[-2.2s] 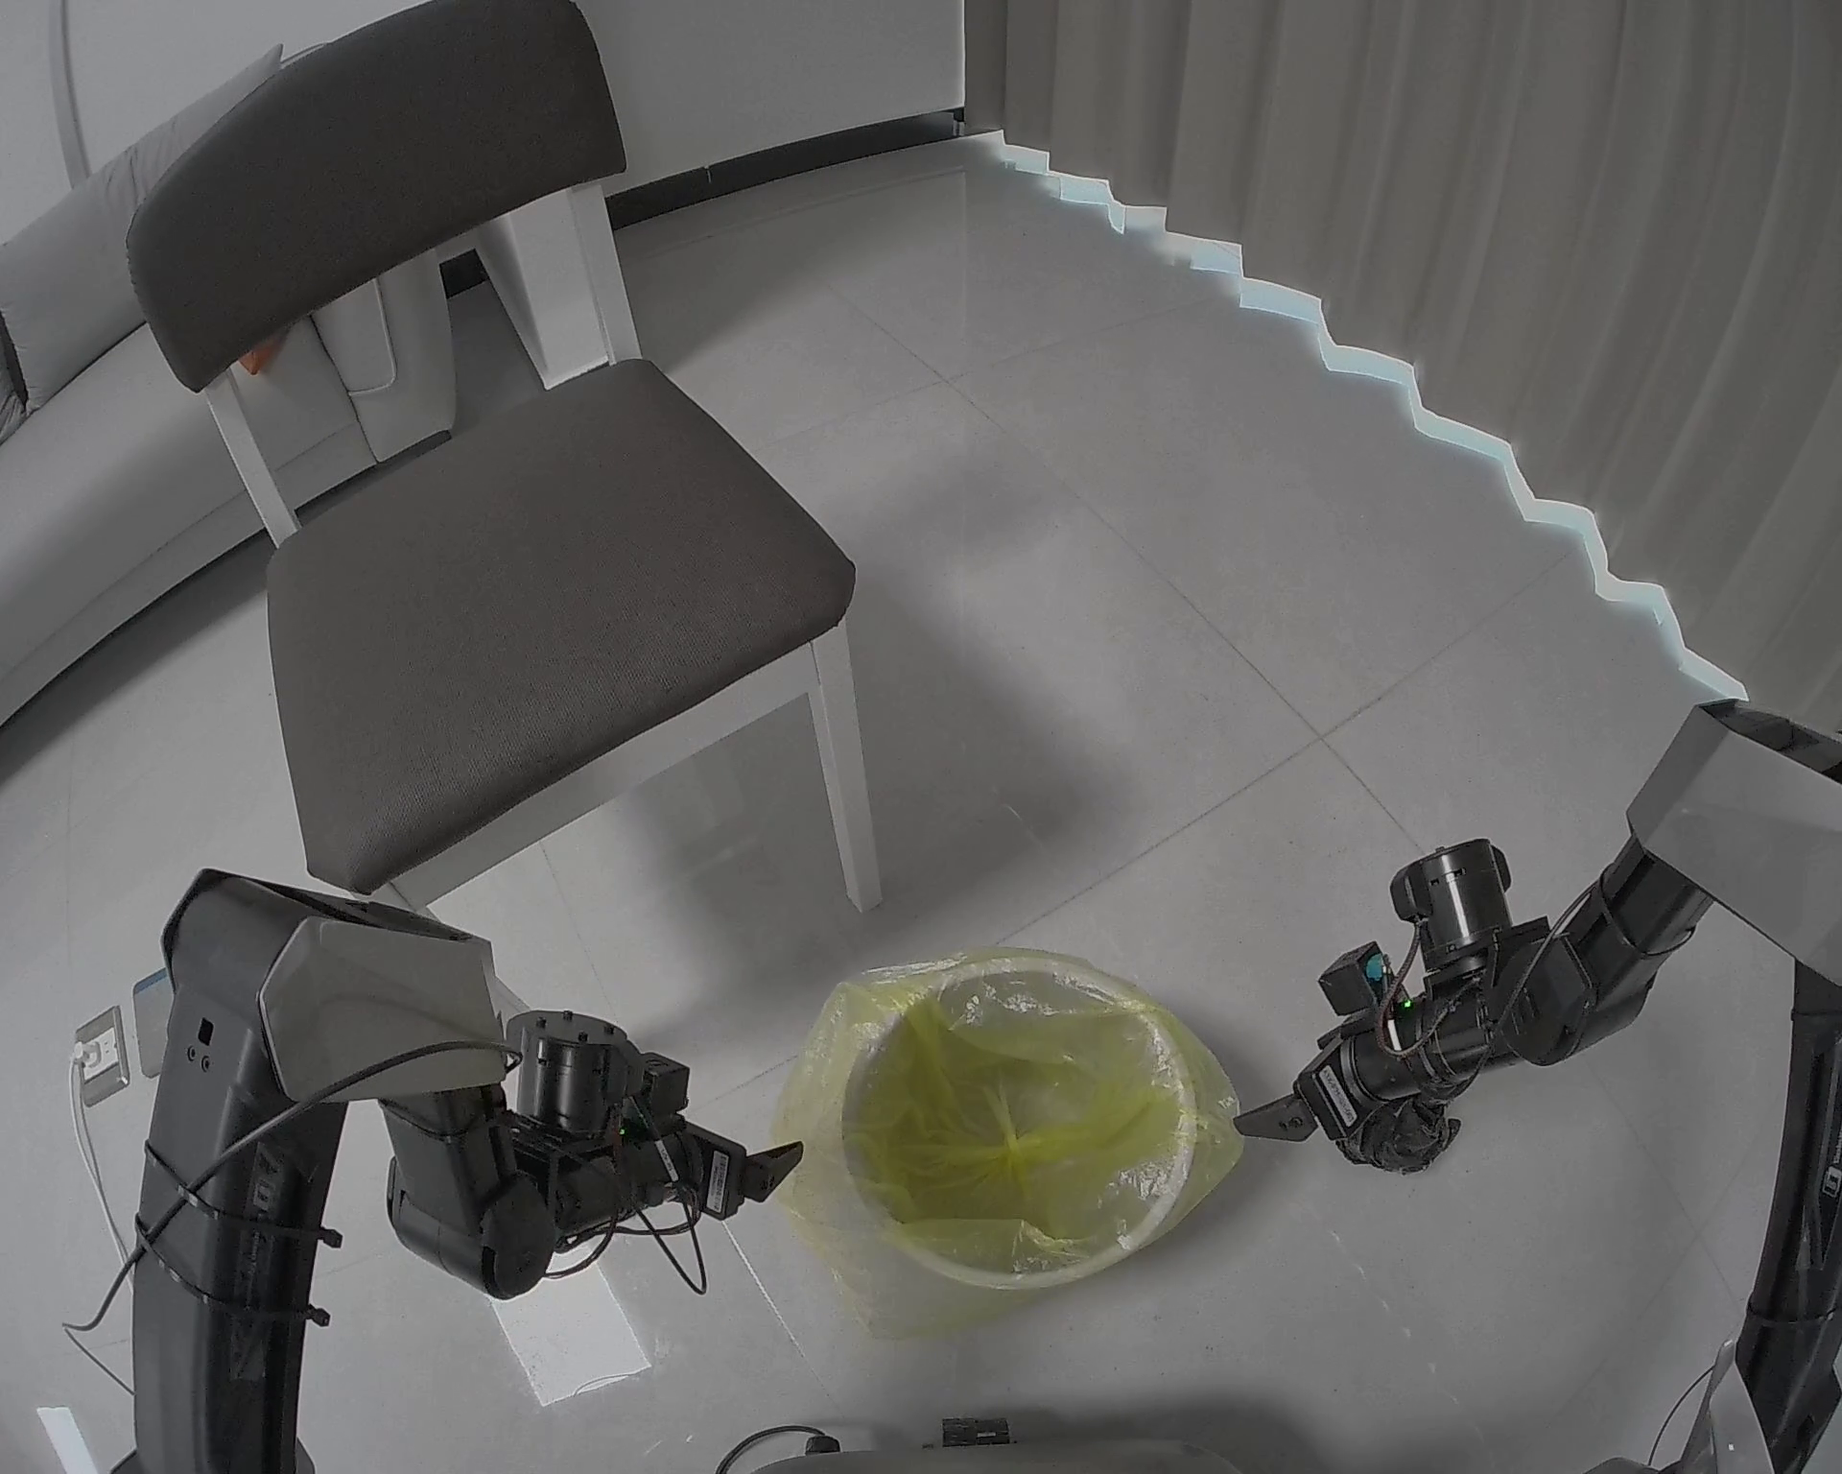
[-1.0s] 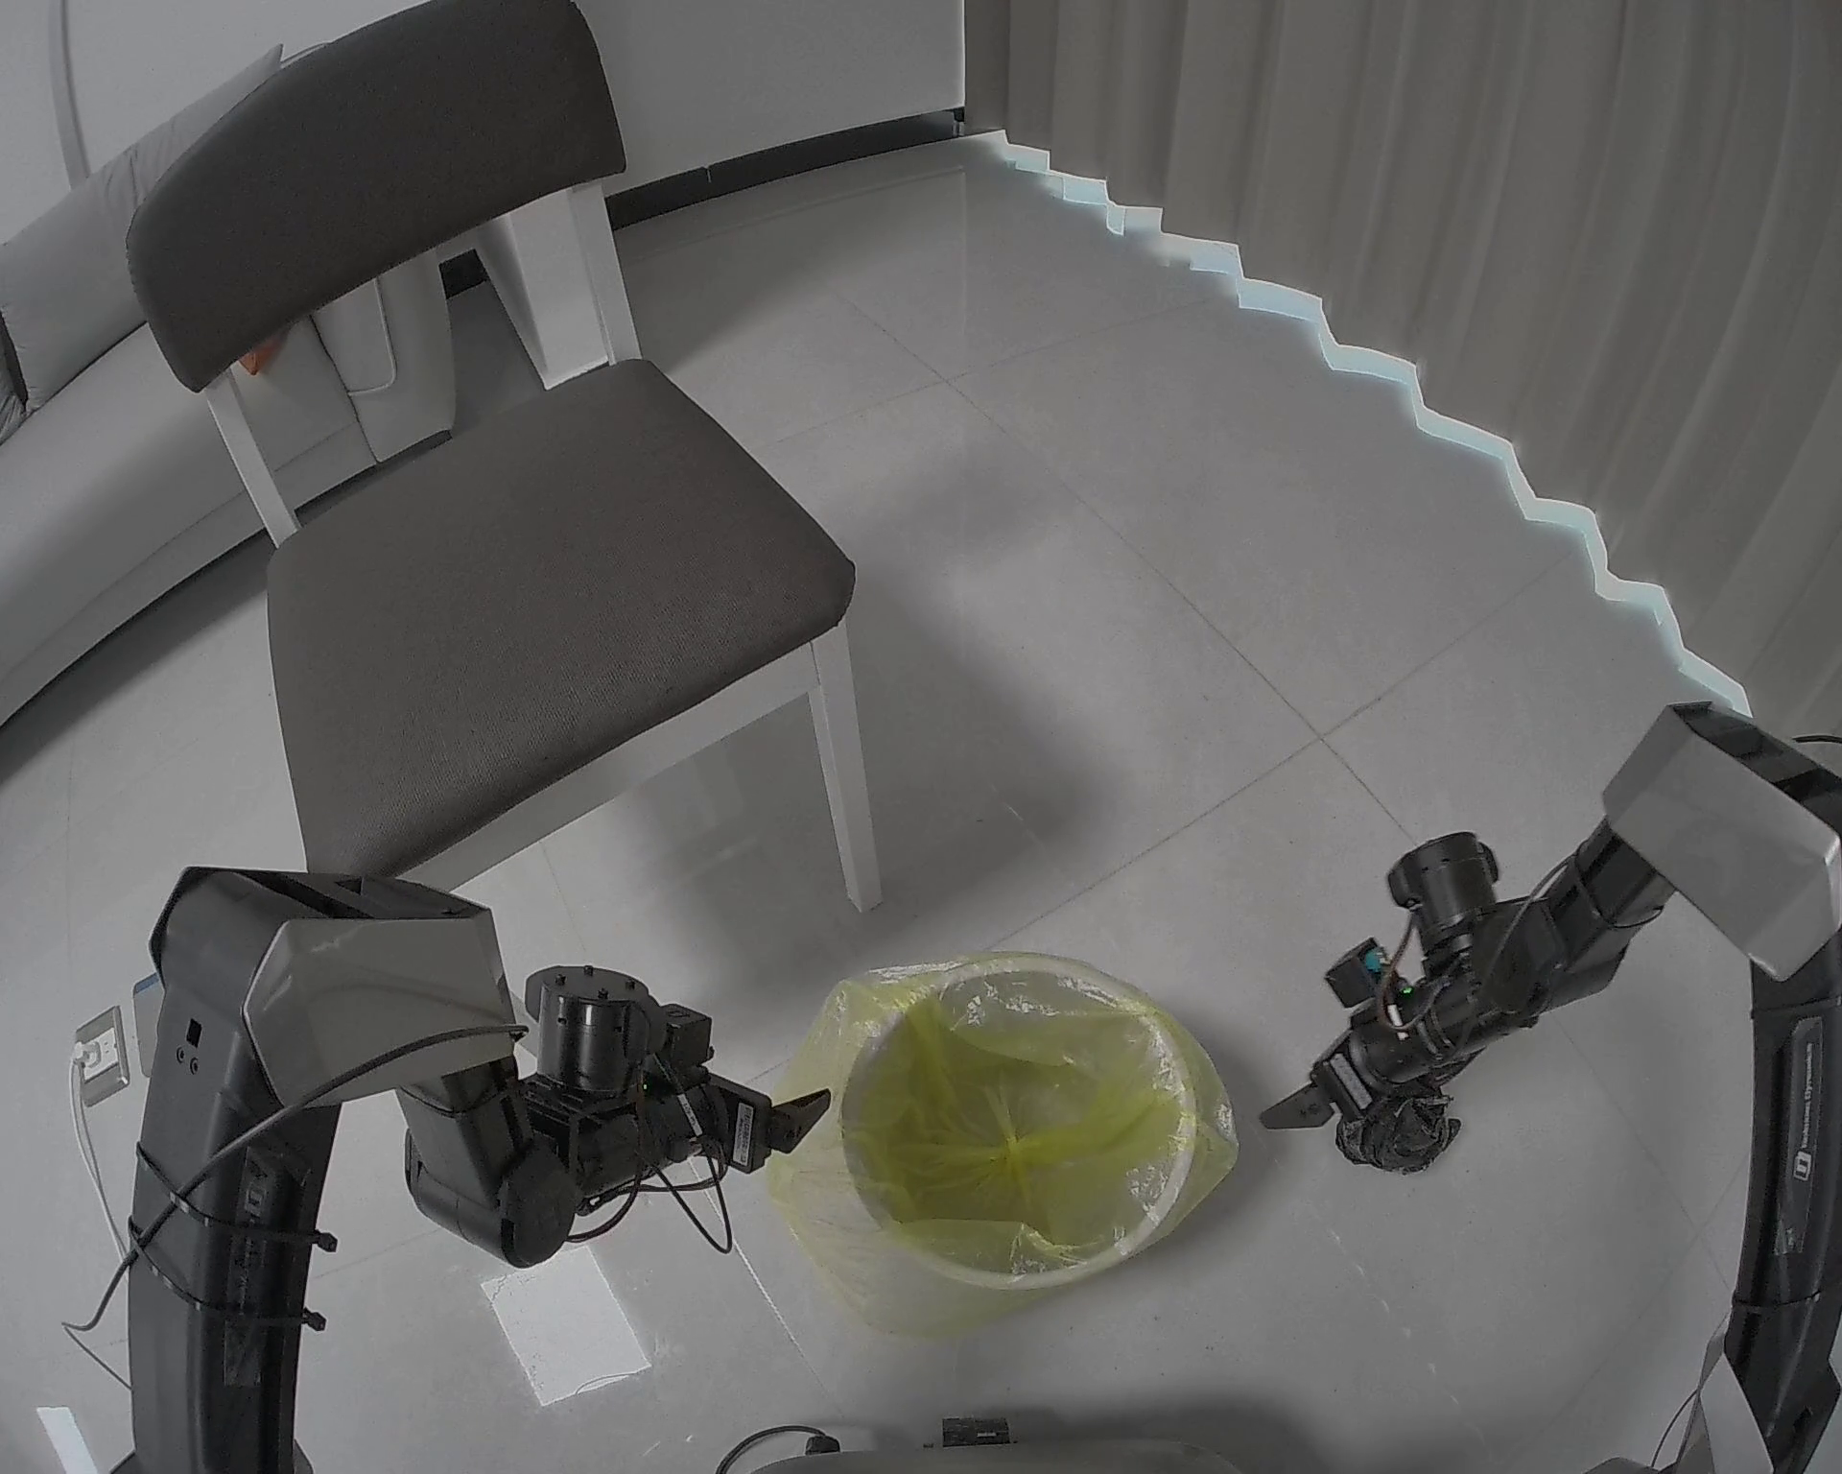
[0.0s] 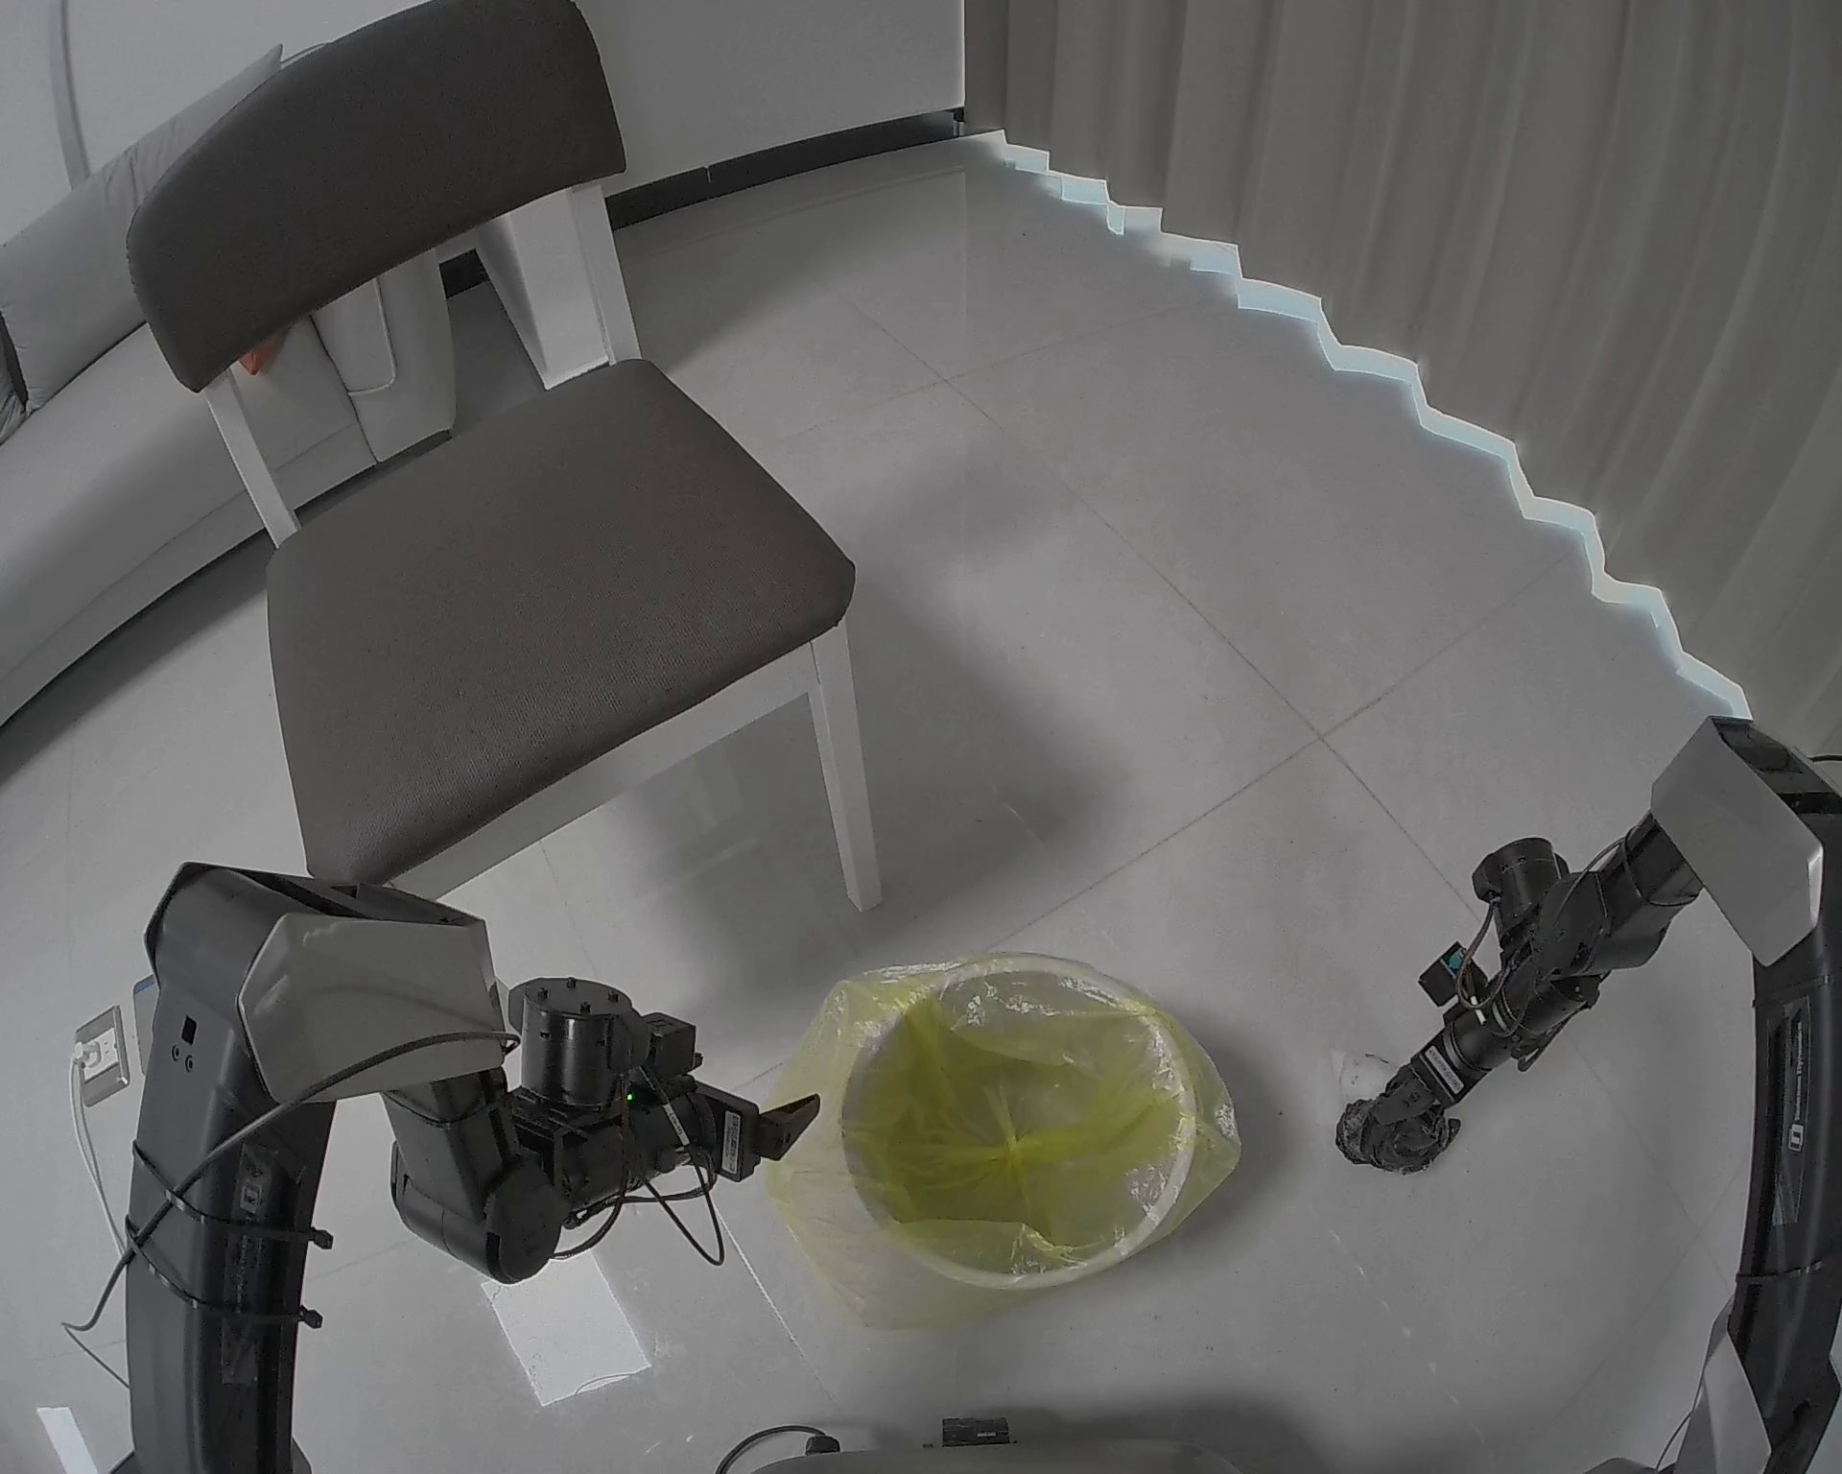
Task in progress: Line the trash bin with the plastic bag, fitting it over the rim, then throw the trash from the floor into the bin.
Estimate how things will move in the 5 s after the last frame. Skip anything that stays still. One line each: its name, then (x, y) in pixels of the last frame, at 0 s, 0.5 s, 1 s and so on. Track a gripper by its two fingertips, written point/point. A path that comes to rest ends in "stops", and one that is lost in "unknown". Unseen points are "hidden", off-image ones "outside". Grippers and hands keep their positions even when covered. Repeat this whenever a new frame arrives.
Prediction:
crumpled black plastic: (1396, 1128) (1396, 1128) (1398, 1123) (1388, 1091) (1291, 1031) (1165, 1104) (1030, 1209) (1057, 1164) (1039, 1171) (1014, 1184) (1006, 1199)
white tissue: (1370, 1085) (1370, 1085) (1367, 1084) (1331, 1062) (1224, 988) (1103, 1049) (978, 1143) (1003, 1109) (998, 1107) (980, 1124) (981, 1143)
robot's left gripper: (704, 1064)/(815, 1108) (705, 1064)/(815, 1108) (703, 1059)/(814, 1101) (686, 1046)/(799, 1082) (668, 1028)/(783, 1062) (664, 1021)/(780, 1051) (664, 1022)/(780, 1048) (670, 1026)/(786, 1052) stops
robot's right gripper: (1385, 1112)/(1455, 1049) (1379, 1107)/(1440, 1050) (1415, 1084)/(1419, 1081) (1456, 1010)/(1460, 1006) (1377, 907)/(1381, 900) (1168, 1013)/(1171, 1005) (1033, 1170)/(1036, 1162) (1049, 1109)/(1053, 1103) (1063, 1114)/(1066, 1108) (979, 1144)/(982, 1139) (993, 1159)/(1015, 1117)

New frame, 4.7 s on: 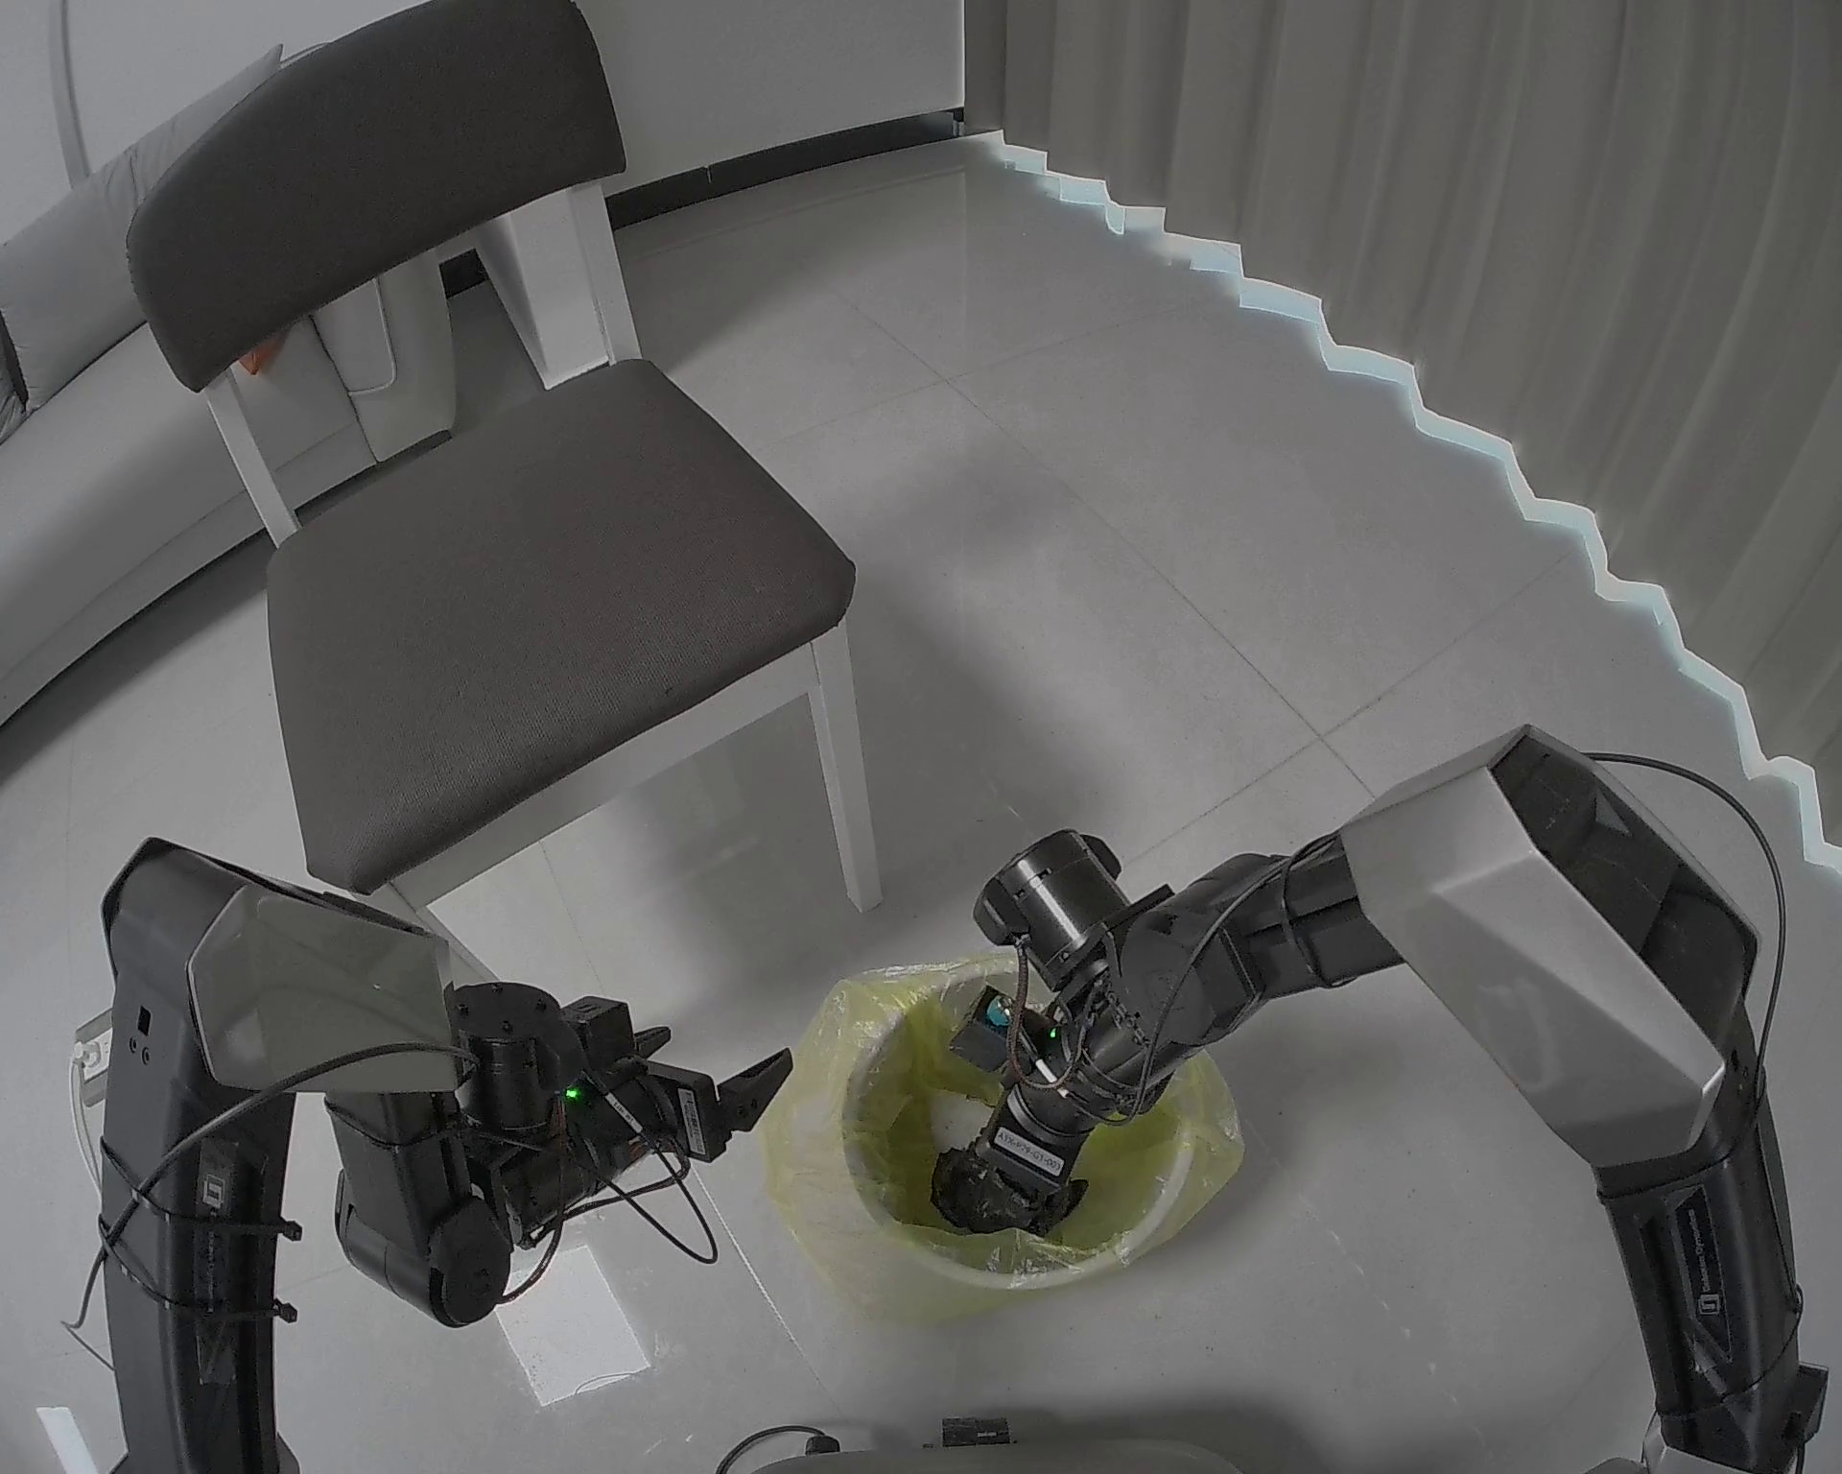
robot's left gripper: (673, 1038)/(788, 1065) (675, 1033)/(791, 1060) (679, 1043)/(794, 1073) (707, 1058)/(812, 1105) (743, 1018)/(848, 1064) (727, 991)/(837, 1038) (704, 947)/(820, 985) (660, 914)/(786, 955) (444, 845)/(575, 888) (200, 1022)/(299, 1119) (156, 1241)/(269, 1322)
robot's right gripper: (993, 1140)/(996, 1134) (979, 1191)/(1039, 1083) (1107, 1104)/(1180, 997) (1248, 1029)/(1328, 931) (1272, 1094)/(1337, 997) (1221, 1114)/(1282, 1023) (1228, 1115)/(1285, 1027) (1358, 905)/(1441, 815) (1599, 742)/(1704, 680) outside (1759, 1299)/(1829, 1171)

